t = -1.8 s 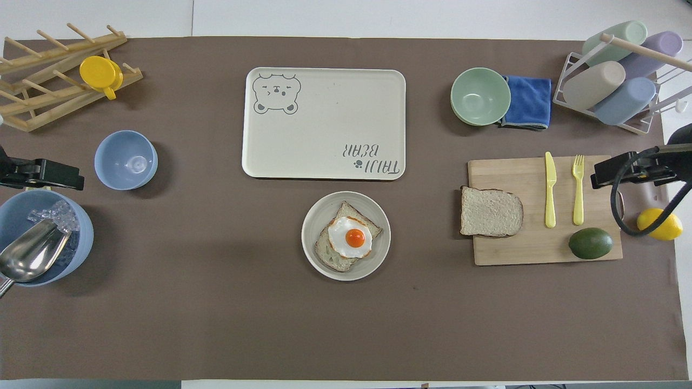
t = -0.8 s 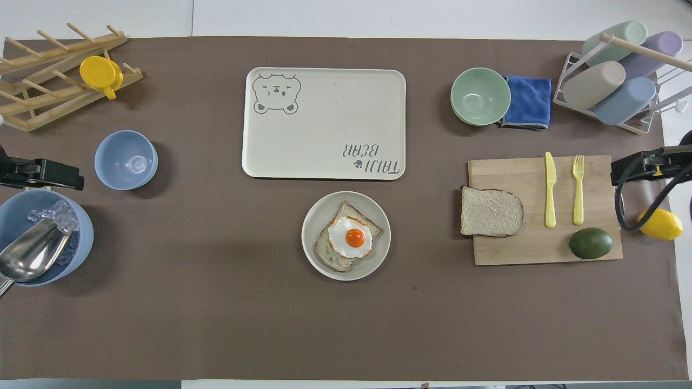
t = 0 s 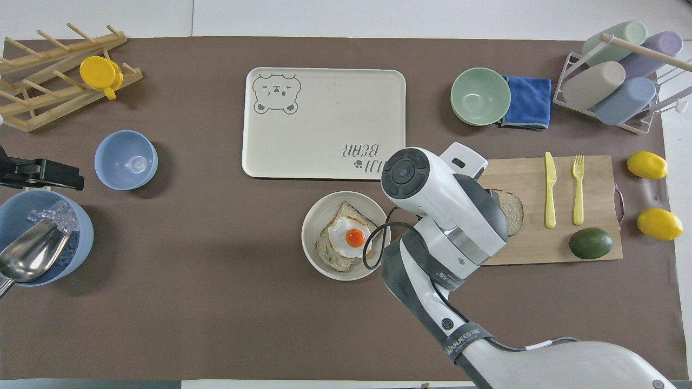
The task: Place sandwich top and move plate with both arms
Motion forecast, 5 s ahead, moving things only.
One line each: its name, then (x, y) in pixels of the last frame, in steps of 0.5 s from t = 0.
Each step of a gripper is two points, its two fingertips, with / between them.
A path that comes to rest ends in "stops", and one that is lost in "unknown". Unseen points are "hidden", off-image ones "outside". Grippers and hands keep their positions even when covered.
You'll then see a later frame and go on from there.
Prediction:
plain bread slice: (491, 212) (491, 212) (492, 212) (496, 212) hidden hidden hidden hidden hidden (358, 233) (351, 231)
robot's right gripper: (484, 206)/(442, 213) (486, 208)/(446, 213) (494, 212)/(455, 216) (488, 214)/(467, 217) (490, 209)/(484, 211) (493, 215)/(488, 217) (468, 224)/(464, 226) (419, 215)/(415, 217) (381, 235)/(377, 237) (371, 236)/(367, 237) (360, 235)/(356, 236)

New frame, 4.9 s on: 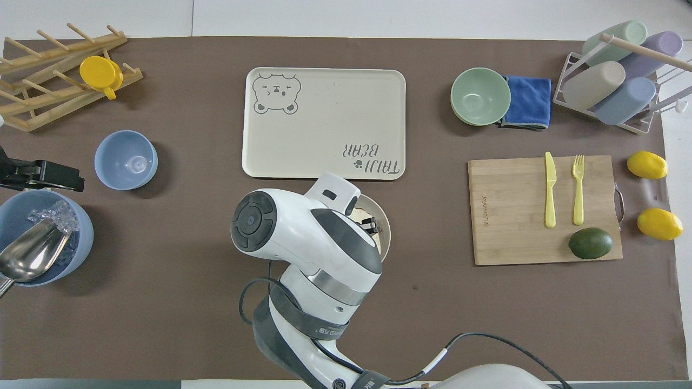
robot's left gripper: (77, 184)/(20, 183) (77, 184)/(20, 183) (77, 184)/(20, 183) (76, 184)/(19, 183) (76, 183)/(19, 183) (76, 179)/(18, 180) (123, 172)/(71, 178) (213, 192)/(170, 196) (276, 218)/(237, 219) (295, 233)/(257, 231) (306, 237)/(270, 237)
robot's right gripper: (361, 235)/(357, 237) (353, 232)/(349, 234) (339, 234)/(335, 235) (333, 236)/(322, 238) (340, 238)/(312, 241) (364, 216)/(327, 216) (460, 189)/(408, 188) (608, 188)/(550, 190) (647, 197)/(588, 200) (636, 194)/(578, 197) (640, 191)/(583, 193)

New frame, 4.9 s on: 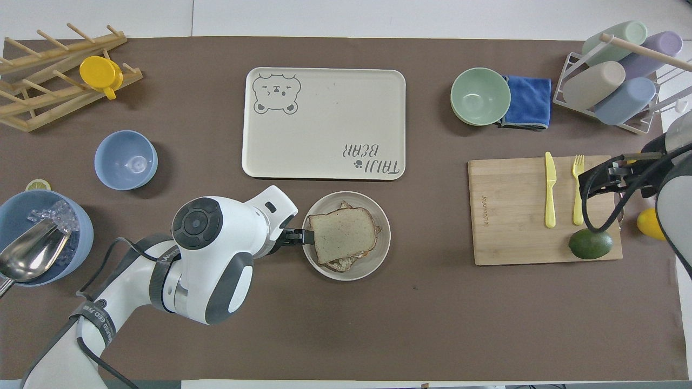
plain bread slice: (343, 234) (343, 234) (343, 234) (343, 234) (343, 234) (343, 235) (344, 236) (342, 230) (332, 206) (320, 166) (325, 107)
round white plate: (346, 236) (346, 236) (346, 236) (346, 236) (346, 236) (346, 236) (348, 237) (347, 232) (337, 209) (327, 170) (333, 111)
bread slice with fried egg: (348, 237) (348, 237) (348, 237) (348, 237) (348, 237) (348, 237) (349, 238) (348, 233) (338, 211) (327, 172) (333, 112)
robot's left gripper: (306, 236)/(268, 237) (306, 237)/(275, 238) (309, 236)/(283, 238) (311, 236)/(287, 238) (309, 236)/(290, 238) (311, 239)/(298, 240) (307, 240)/(306, 240) (307, 238)/(306, 238) (293, 215)/(292, 215) (271, 172)/(269, 173) (289, 131)/(288, 132)
robot's right gripper: (642, 191)/(584, 193) (640, 191)/(583, 193) (649, 187)/(591, 187) (661, 189)/(604, 186) (659, 184)/(601, 182) (658, 184)/(601, 182) (655, 182)/(598, 180) (647, 183)/(590, 181) stops

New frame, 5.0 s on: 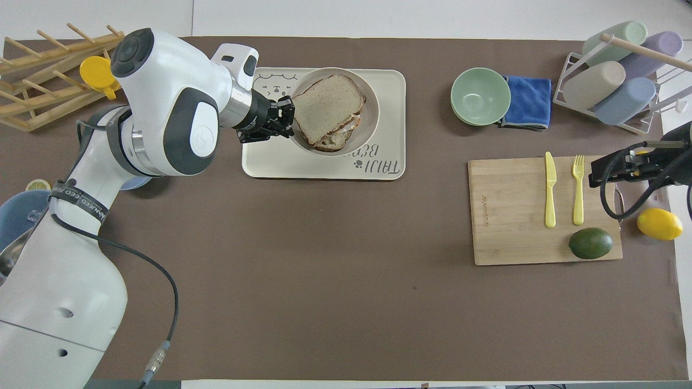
robot's left gripper: (289, 131)/(288, 132) (292, 118)/(291, 119) (296, 131)/(295, 132) (299, 130)/(291, 135) (290, 106)/(259, 127) (236, 86)/(205, 114) (182, 77)/(150, 105) (142, 75)/(105, 101) (76, 115)/(26, 130) (73, 180)/(15, 188) (88, 179)/(30, 184)

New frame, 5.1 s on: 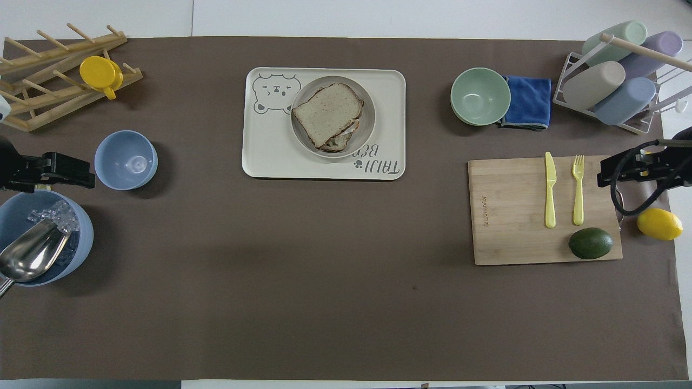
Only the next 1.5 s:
robot's left gripper: (88, 180)/(31, 185) (98, 183)/(42, 188) (105, 185)/(49, 190) (99, 196)/(42, 200)

